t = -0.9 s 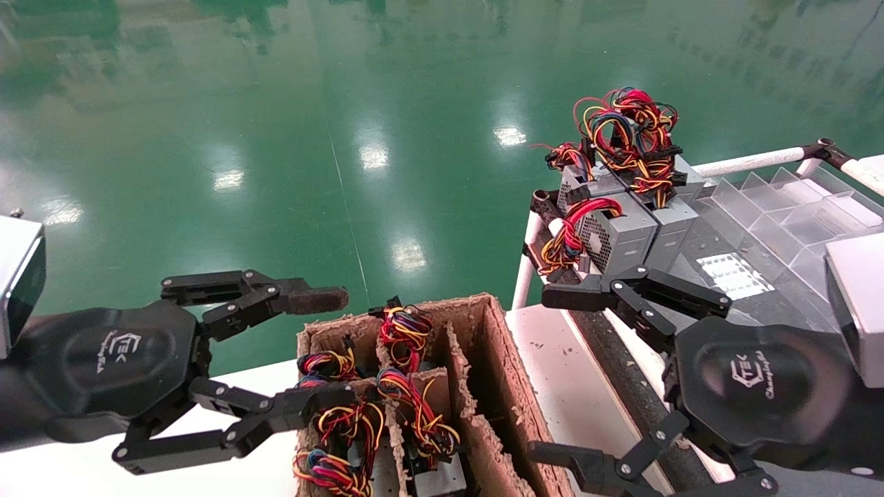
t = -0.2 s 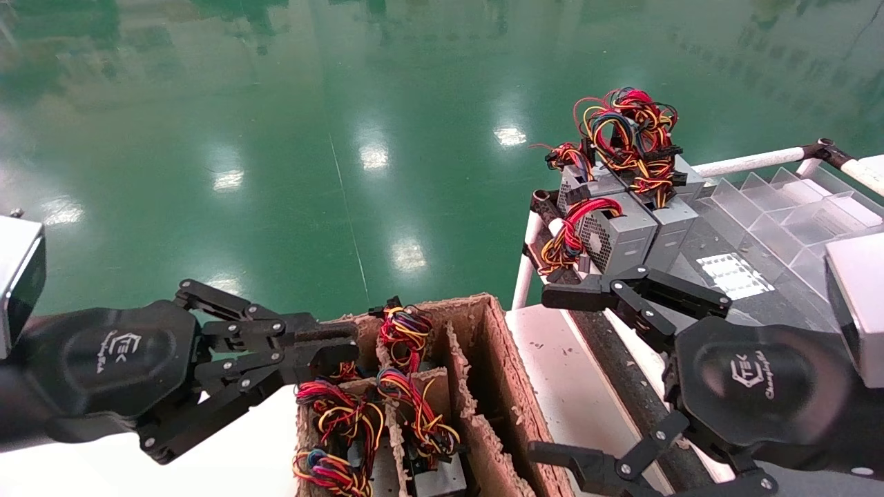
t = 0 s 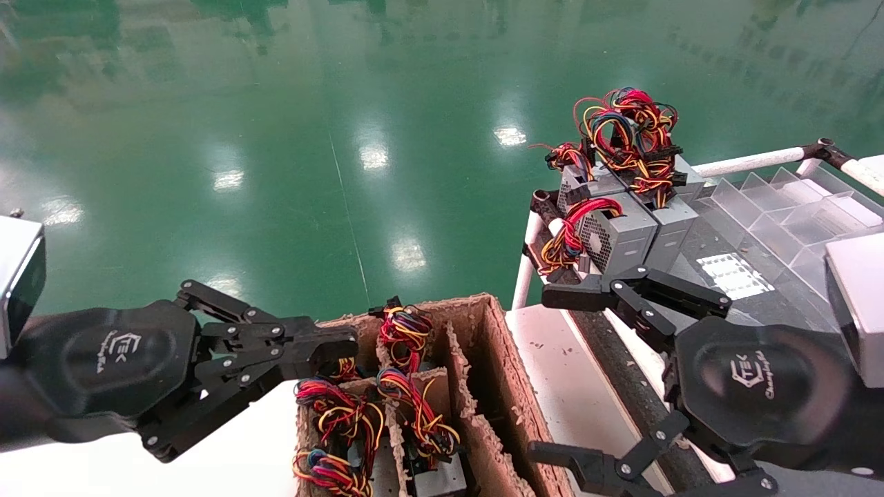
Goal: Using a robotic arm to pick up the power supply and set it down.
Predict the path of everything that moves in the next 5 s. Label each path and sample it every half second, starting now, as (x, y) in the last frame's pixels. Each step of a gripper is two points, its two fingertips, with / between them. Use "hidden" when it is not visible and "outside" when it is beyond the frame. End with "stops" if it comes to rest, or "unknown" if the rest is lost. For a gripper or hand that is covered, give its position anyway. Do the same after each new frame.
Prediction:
gray power supply with cables: (431, 453) (431, 453) (431, 453) (431, 453) (431, 453) (431, 453) (431, 453) (432, 449) (450, 381) (599, 175) (739, 213)
robot's left gripper: (359, 346)/(359, 334) (359, 346)/(359, 334) (356, 368)/(355, 314) (343, 400)/(343, 291) (331, 420)/(332, 279) stops
robot's right gripper: (533, 449)/(541, 325) (526, 438)/(537, 322) (487, 437)/(504, 344) (397, 448)/(419, 370) (372, 436)/(397, 373) (375, 417)/(394, 373) (381, 403)/(388, 386) (391, 376)/(394, 369) (465, 227)/(468, 222) outside (811, 45)/(816, 42)

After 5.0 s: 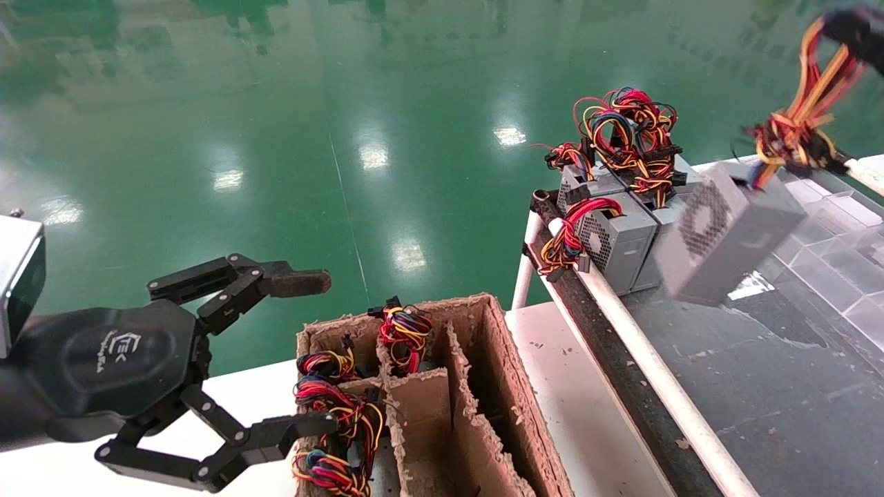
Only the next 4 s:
gray power supply with cables: (739, 213) (736, 226) (728, 232) (713, 226) (704, 220) stops
robot's right gripper: (811, 45)/(816, 42) (802, 90)/(807, 87) (767, 100)/(772, 97) (725, 99)/(730, 96) (720, 106)/(725, 104) (716, 115)/(723, 112) (719, 103)/(741, 92) (711, 87)/(755, 62) (670, 113)/(719, 72)

